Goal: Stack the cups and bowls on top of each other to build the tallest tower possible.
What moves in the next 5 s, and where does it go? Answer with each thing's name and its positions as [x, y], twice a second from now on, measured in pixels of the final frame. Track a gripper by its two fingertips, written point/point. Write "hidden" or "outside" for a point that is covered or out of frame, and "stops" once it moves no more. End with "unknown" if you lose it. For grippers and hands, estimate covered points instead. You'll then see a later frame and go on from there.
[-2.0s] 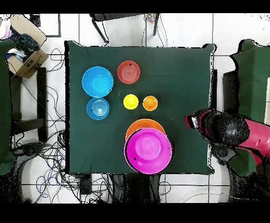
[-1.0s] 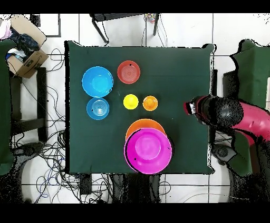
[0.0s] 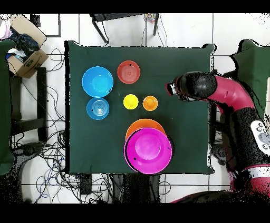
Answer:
gripper: [170, 87]/[178, 84] [164, 90]/[171, 87] [162, 90]/[170, 87] [159, 88]/[166, 85] [152, 89]/[160, 86] [151, 88]/[158, 86] [153, 90]/[160, 87] [154, 92]/[162, 89] [153, 95]/[160, 92] [152, 95]/[160, 93] [153, 92]/[161, 90]

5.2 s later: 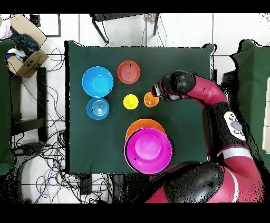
small orange cup: [151, 100] [152, 100] [153, 99] [154, 99] [155, 98] [156, 97] [157, 98] [157, 99] [158, 99] stops
gripper: [154, 92]/[161, 89] [155, 93]/[162, 90] [157, 94]/[164, 91] [158, 95]/[166, 93] [161, 94]/[168, 92] [161, 93]/[168, 92] [161, 93]/[168, 91] [162, 95]/[169, 93] [164, 94]/[171, 93] [165, 92]/[172, 91] [169, 88]/[176, 87]

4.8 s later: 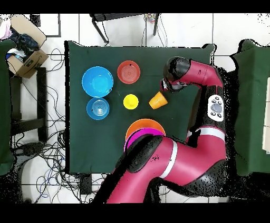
gripper: [166, 90]/[174, 89] [176, 87]/[184, 86] [188, 85]/[196, 85] [179, 82]/[185, 82] [162, 82]/[168, 81] [151, 82]/[157, 81] [148, 84]/[153, 82] [149, 89]/[155, 87] [155, 95]/[160, 92] [160, 94]/[166, 92] [164, 92]/[170, 90]

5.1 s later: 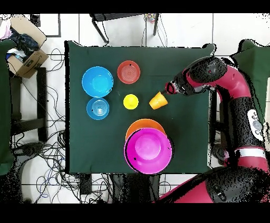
gripper: [164, 92]/[170, 90] [165, 93]/[172, 91] [166, 94]/[172, 92] [165, 99]/[171, 97] [162, 102]/[167, 101] [161, 101]/[166, 100] [160, 100]/[165, 98] [159, 99]/[165, 97] [156, 99]/[161, 97] [154, 98]/[159, 96] [154, 98]/[159, 96]

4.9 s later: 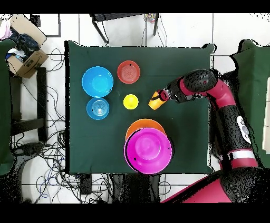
small orange cup: [157, 101] [157, 101] [157, 101] [156, 103] [157, 104] [158, 99] [165, 88] [173, 78] [180, 78] [188, 82] [196, 80]
gripper: [154, 98]/[159, 96] [154, 99]/[159, 96] [151, 101]/[156, 98] [148, 102]/[153, 100] [150, 102]/[151, 101] [151, 100]/[151, 100] [161, 89]/[161, 89] [169, 80]/[169, 80] [174, 81]/[174, 81] [182, 88]/[182, 88] [192, 84]/[192, 84]

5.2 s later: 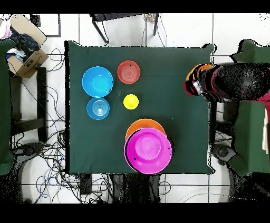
small orange cup: [200, 78] [194, 81] [180, 86] [167, 88] [164, 93] [166, 99] [167, 102] [160, 105] [155, 107] [154, 109] [153, 110]
gripper: [193, 81]/[193, 81] [185, 84]/[185, 84] [170, 91]/[170, 91] [157, 91]/[157, 91] [157, 95]/[157, 95] [157, 102]/[157, 102] [161, 103]/[161, 103] [153, 105]/[153, 105] [149, 108]/[149, 108] [147, 110]/[147, 110] [145, 111]/[145, 111]

